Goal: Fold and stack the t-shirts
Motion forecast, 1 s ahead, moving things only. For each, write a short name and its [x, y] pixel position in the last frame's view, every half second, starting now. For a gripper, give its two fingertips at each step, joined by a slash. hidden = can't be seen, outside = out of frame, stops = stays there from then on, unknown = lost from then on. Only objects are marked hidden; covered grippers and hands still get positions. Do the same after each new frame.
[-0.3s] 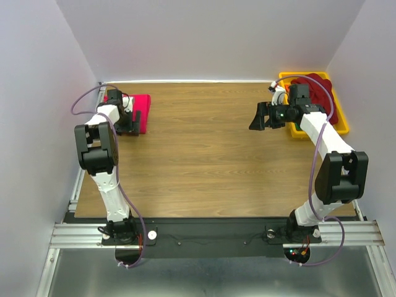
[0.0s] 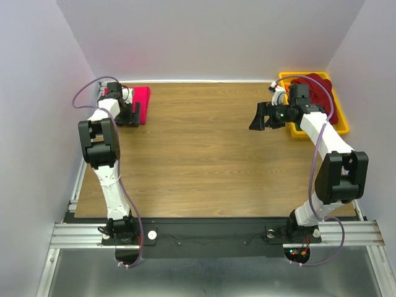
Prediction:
folded pink t-shirt: [127, 105] [127, 97] [127, 95]
robot's left gripper: [122, 125]/[138, 125] [123, 116]/[138, 117] [126, 117]/[142, 119]

